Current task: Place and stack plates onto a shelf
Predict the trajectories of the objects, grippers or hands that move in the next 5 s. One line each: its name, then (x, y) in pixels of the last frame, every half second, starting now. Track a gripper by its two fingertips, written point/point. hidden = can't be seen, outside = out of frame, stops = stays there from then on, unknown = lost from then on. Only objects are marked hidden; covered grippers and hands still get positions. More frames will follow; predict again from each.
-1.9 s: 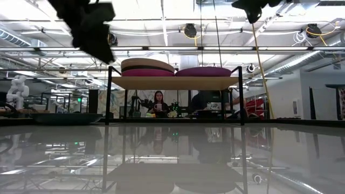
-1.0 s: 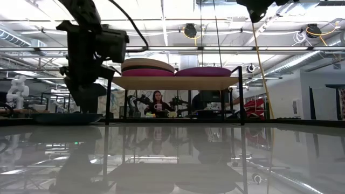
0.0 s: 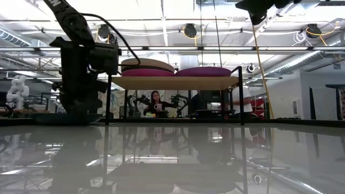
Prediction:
dark teal plate: (67, 118) (60, 105) (67, 80) (82, 47) (107, 32) (177, 16) (196, 47) (200, 55) (203, 63) (203, 67) (203, 67)
robot's left gripper: (73, 124)/(77, 128) (71, 120)/(71, 120) (83, 73)/(83, 73) (102, 48)/(102, 48) (120, 32)/(120, 32) (180, 9)/(180, 9) (197, 47)/(197, 47) (201, 61)/(201, 62) (195, 63)/(196, 64) (192, 55)/(194, 58) (183, 39)/(188, 39)
robot's right gripper: outside/(236, 6) outside/(236, 8) outside/(236, 8) outside/(236, 8) outside/(236, 7) outside/(233, 5) outside outside stops

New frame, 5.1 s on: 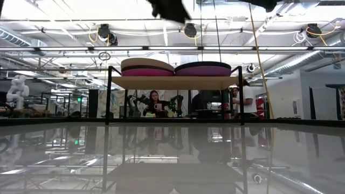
robot's left gripper: (185, 25)/(191, 22) outside (162, 17)/(169, 6) (160, 29)/(167, 22) (160, 31)/(167, 24) (159, 34)/(166, 29) (157, 38)/(164, 36) (157, 36)/(165, 33) stops
robot's right gripper: outside (243, 4)/(241, 10) (243, 5)/(241, 12) (243, 4)/(241, 11) (278, 40)/(269, 48) (321, 38)/(308, 49) outside outside outside outside outside

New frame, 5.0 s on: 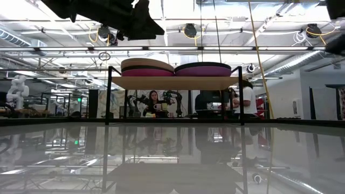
dark green plate: hidden (317, 30) (256, 30) (211, 32) (208, 49) (204, 65) stops
robot's right gripper: outside (307, 47)/(307, 47) (250, 42)/(250, 42) (231, 32)/(231, 32) (220, 53)/(220, 53) (220, 65)/(220, 65) (218, 62)/(220, 63) (223, 18)/(224, 23) (236, 23)/(233, 28) (222, 73)/(221, 73) (216, 72)/(217, 71)

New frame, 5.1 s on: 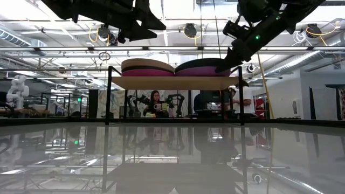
dark teal plate: hidden hidden hidden hidden hidden hidden (24, 60) (85, 40) (160, 15) (201, 19) (206, 48)
robot's left gripper: (158, 35)/(166, 28) (158, 39)/(166, 31) (169, 29)/(172, 14) (84, 62)/(69, 48) (14, 100)/outside outside (9, 104)/(7, 103) (157, 17)/(157, 17) outside (180, 24)/(180, 24) (187, 53)/(187, 53)
robot's right gripper: (216, 72)/(217, 71) (232, 15)/(226, 24) outside/(241, 2) (241, 9)/(240, 16) (243, 5)/(240, 13) (242, 6)/(240, 14) (242, 6)/(240, 14) outside outside outside outside

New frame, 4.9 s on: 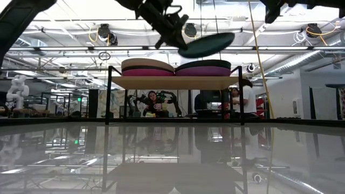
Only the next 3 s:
dark teal plate: (206, 45) (203, 60) (203, 63) stops
robot's left gripper: (187, 48)/(187, 47) (184, 57)/(185, 57) (183, 57)/(188, 54) (170, 9)/(174, 4) outside (119, 14)/(119, 10) (113, 33)/(113, 30)
robot's right gripper: outside outside outside outside outside (280, 5)/(273, 13) (273, 27)/(267, 34)

